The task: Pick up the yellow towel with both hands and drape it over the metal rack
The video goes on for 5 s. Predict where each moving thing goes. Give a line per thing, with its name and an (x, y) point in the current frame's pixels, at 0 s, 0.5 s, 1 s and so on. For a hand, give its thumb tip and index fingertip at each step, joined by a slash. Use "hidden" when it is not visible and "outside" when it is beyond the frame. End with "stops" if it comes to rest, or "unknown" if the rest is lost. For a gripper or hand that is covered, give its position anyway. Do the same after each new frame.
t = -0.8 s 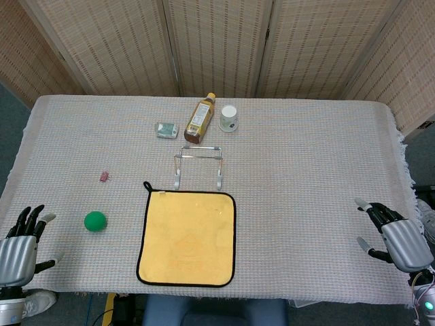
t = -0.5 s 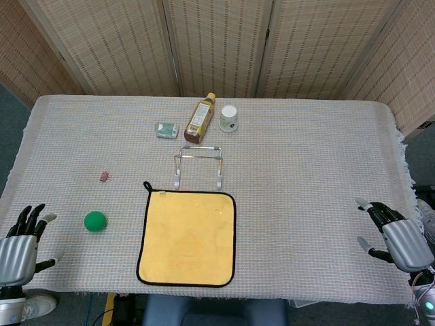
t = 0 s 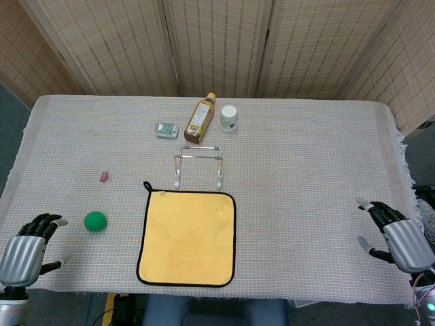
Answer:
left robot hand: (70, 256)/(67, 223) (96, 268)/(101, 242) (121, 278)/(130, 257) (133, 280)/(144, 262) (140, 280)/(152, 262) (152, 273)/(157, 264) (151, 271)/(154, 264) (150, 271)/(152, 266) stops
right robot hand: (359, 238)/(358, 199) (355, 238)/(353, 200) (353, 238)/(349, 200) (353, 238)/(349, 199) (355, 238)/(353, 199) (360, 238)/(359, 200) (331, 247)/(322, 213) (287, 264)/(272, 239) (252, 278)/(235, 262) (237, 279)/(223, 269) (227, 275)/(218, 269)

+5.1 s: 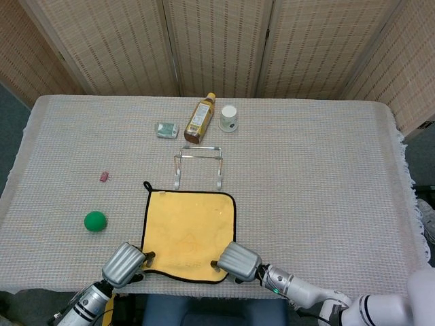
yellow towel with black backing: (188, 235) (188, 231) (191, 213) (198, 183) (198, 166) (193, 160) (191, 156) (193, 158) (192, 171) stops
left robot hand: (148, 270)/(149, 265) (146, 263)/(148, 258) (152, 227)/(153, 220) (156, 178)/(157, 169) (158, 148)/(156, 139) (155, 131)/(152, 123) (156, 122)/(152, 114) (162, 126)/(160, 113) (162, 138)/(160, 94) (119, 168)/(112, 127) (79, 203)/(68, 165)
right robot hand: (225, 274)/(217, 270) (219, 266)/(214, 261) (228, 225)/(223, 218) (239, 181)/(237, 173) (239, 159)/(237, 150) (232, 147)/(231, 139) (231, 141)/(230, 132) (235, 137)/(226, 115) (245, 143)/(235, 107) (286, 170)/(276, 137) (331, 198)/(324, 165)

